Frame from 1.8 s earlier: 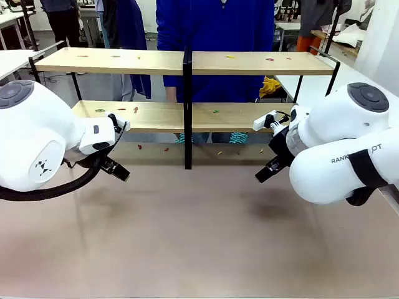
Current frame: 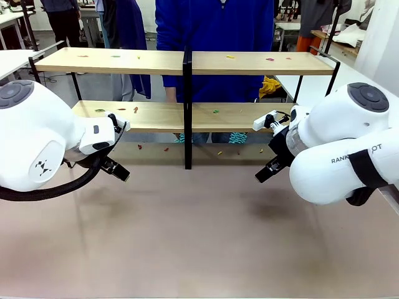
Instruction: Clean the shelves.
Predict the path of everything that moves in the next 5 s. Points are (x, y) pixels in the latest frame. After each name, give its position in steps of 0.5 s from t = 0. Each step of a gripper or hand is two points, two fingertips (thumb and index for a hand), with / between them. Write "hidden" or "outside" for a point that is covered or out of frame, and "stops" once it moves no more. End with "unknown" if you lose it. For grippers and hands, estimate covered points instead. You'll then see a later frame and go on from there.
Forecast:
turquoise microfiber duster: (239, 128) (239, 128) (238, 109) (238, 86) (237, 63) (237, 40) (237, 17) (238, 3) (246, 4) (255, 8) (255, 12)
hand on the right: (244, 118)/(246, 127) (244, 118)/(246, 127) (243, 101)/(244, 109) (241, 79)/(241, 85) (240, 57)/(239, 62) (239, 36)/(236, 39) (238, 14)/(233, 16) (240, 1)/(235, 3) (246, 4)/(240, 8) (249, 10)/(241, 16) (252, 13)/(244, 19)
robot's left gripper: (125, 180)/(104, 166) (113, 154)/(92, 139) (76, 123)/(56, 104) (76, 123)/(56, 104) (76, 123)/(56, 104) (47, 107)/(29, 86) (112, 108)/(84, 101) (106, 69)/(73, 68) (112, 52)/(78, 46) (101, 67)/(73, 54) (86, 59)/(60, 49)
robot's right gripper: (277, 165)/(256, 179) (284, 147)/(259, 159) (329, 100)/(299, 112) (329, 100)/(299, 112) (329, 100)/(299, 112) (352, 81)/(319, 93) (291, 88)/(255, 88) (299, 68)/(260, 65) (312, 69)/(272, 65) (313, 70)/(273, 65) (311, 72)/(272, 67)

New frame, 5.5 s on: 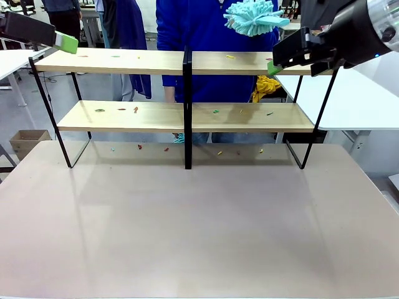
robot's right gripper: (310, 72)/(270, 68) (304, 61)/(266, 62) (315, 51)/(280, 54) (339, 52)/(306, 51) (339, 52)/(305, 51) (339, 53)/(305, 51) (335, 54)/(305, 44) (329, 28)/outside (290, 25)/outside (277, 35)/outside (273, 29)/(264, 7)

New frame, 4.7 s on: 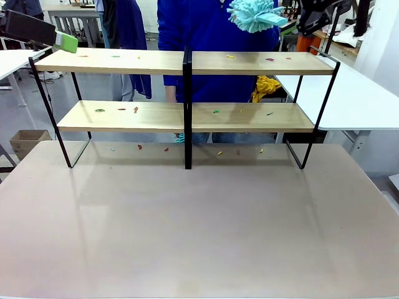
turquoise microfiber duster: (256, 14) (259, 13) (260, 13) hidden hidden hidden hidden hidden hidden (380, 141) (375, 146)
turquoise microfiber duster: (181, 131) (183, 131) (187, 131) hidden hidden hidden hidden (215, 113) (221, 90) (203, 32) (214, 35)
hand on the left: (178, 129)/(176, 136) (179, 129)/(178, 136) (183, 128)/(181, 135) (182, 132)/(179, 138) (181, 136)/(177, 141) (181, 138)/(176, 143) (186, 130)/(181, 136) (204, 99)/(201, 108) (202, 82)/(201, 94) (191, 37)/(189, 45) (207, 21)/(203, 33)
hand on the right: (256, 12)/(247, 19) (257, 12)/(249, 19) (259, 12)/(251, 19) (256, 64)/(253, 71) (253, 116)/(254, 122) (252, 138)/(256, 143) (247, 130)/(250, 137) (231, 99)/(230, 108) (228, 81)/(233, 88) (245, 109)/(246, 118) (247, 110)/(248, 119)
robot's right gripper: (279, 33)/outside (266, 23)/(265, 18) (267, 25)/(264, 17) (274, 19)/(273, 14) outside outside outside outside outside outside outside

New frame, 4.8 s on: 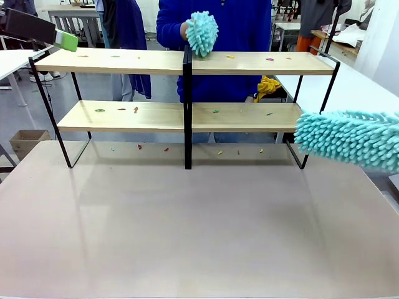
turquoise microfiber duster: (379, 143) (368, 150) (382, 181) (394, 204) (393, 201) (391, 205) (387, 203) (368, 165) (324, 135) (281, 112) (252, 120)
turquoise microfiber duster: (201, 34) (234, 37) (269, 41) (300, 46) (314, 47) (316, 39) (252, 44) (195, 129) (178, 131) hidden (181, 130)
long yellow scrap: (230, 57) hidden hidden hidden hidden (335, 189) stops
pink scrap: (270, 59) (270, 59) hidden hidden (312, 112) (295, 183) stops
small orange scrap: (288, 59) (288, 59) hidden hidden hidden (315, 131) (317, 185) stops
hand on the left: (191, 24)/(189, 36) (231, 15)/(224, 29) (262, 17)/(256, 32) (290, 18)/(284, 36) (302, 16)/(295, 36) (293, 12)/(284, 29) (229, 42)/(226, 50) (188, 110)/(186, 118) (176, 123)/(174, 130) (178, 137)/(173, 141) (180, 118)/(177, 126)
hand on the right: (244, 109)/(246, 118) (251, 111)/(252, 120) outside outside outside outside outside (260, 128)/(257, 135) (252, 130)/(251, 138) (249, 137)/(252, 143) outside
robot's right gripper: outside outside outside outside outside outside outside outside (382, 159)/(379, 159) (319, 135)/(316, 135) (279, 139)/(276, 138)

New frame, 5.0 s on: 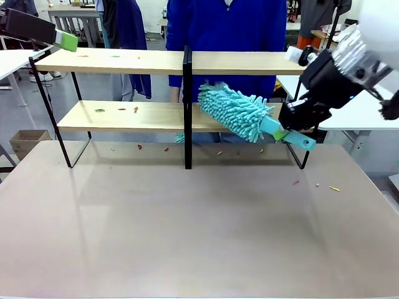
turquoise microfiber duster: (252, 120) (244, 118) (238, 116) (281, 117) (302, 118) (277, 117) (284, 135) hidden hidden hidden hidden
turquoise microfiber duster: (181, 130) (184, 121) (180, 111) (163, 115) (125, 124) (103, 124) (127, 121) hidden hidden hidden hidden
red scrap: (140, 147) (140, 147) (140, 147) (140, 147) hidden (74, 145) stops
red scrap: (166, 149) (166, 149) (166, 149) hidden hidden hidden (76, 145) stops
hand on the left: (180, 118)/(177, 126) (184, 97)/(181, 104) (181, 82)/(176, 87) (169, 89)/(161, 92) (143, 98)/(132, 99) (128, 101)/(116, 99) (145, 101)/(134, 100) (164, 104)/(157, 106) (179, 109)/(174, 115) (185, 114)/(183, 121) (181, 118)/(178, 125)
hand on the right: outside outside outside (247, 112)/(249, 121) (244, 111)/(245, 121) outside (241, 111)/(243, 120) (243, 111)/(244, 120) (246, 111)/(247, 120) (248, 115)/(249, 124) (248, 124)/(249, 132)
robot's right gripper: (279, 139)/(276, 138) (269, 139)/(265, 138) (254, 136)/(250, 134) (280, 130)/(277, 128) (312, 137)/(308, 135) (286, 134)/(282, 132) (296, 151)/(293, 149) outside outside outside outside

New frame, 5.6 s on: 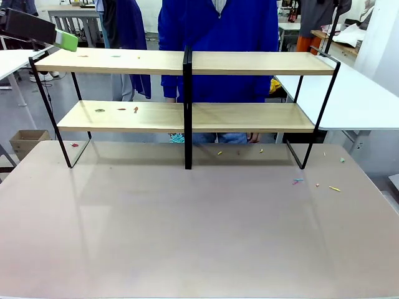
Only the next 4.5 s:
turquoise microfiber duster: hidden hidden hidden (184, 169) (202, 172) (219, 175) (237, 178) (254, 181) (272, 183) (290, 186)
turquoise microfiber duster: (177, 133) (177, 114) (177, 96) (174, 81) (161, 82) (148, 83) (135, 83) (122, 84) (109, 85) (96, 86)
olive green scrap: (100, 110) (100, 110) (100, 110) (99, 112) (96, 118) (93, 125) (90, 132) (87, 139) (84, 146) (80, 153)
thin red scrap: (122, 109) (122, 109) (122, 109) (120, 111) (112, 118) (104, 126) (96, 133) (88, 140) (81, 148) (73, 155)
orange-brown scrap: (136, 110) (136, 110) (136, 110) (133, 111) (121, 120) (109, 128) (97, 136) (85, 145) (73, 153) (60, 162)
hand on the left: (176, 123)/(173, 130) (178, 101)/(173, 107) (179, 79)/(174, 84) (179, 62)/(173, 66) (172, 64)/(165, 69) (164, 67)/(157, 71) (157, 69)/(149, 73) (149, 72)/(141, 75) (142, 74)/(134, 77) (134, 77)/(126, 79)
hand on the right: (249, 135)/(250, 142) outside outside outside outside outside outside outside outside (252, 115)/(254, 123)
robot's right gripper: outside (368, 205)/(369, 209) (347, 222)/(348, 227) (213, 168)/(209, 170) (214, 169)/(210, 171) (284, 205)/(281, 208) (284, 205)/(281, 208) (284, 205)/(281, 208) (318, 222)/(317, 225) (351, 191)/(352, 194)

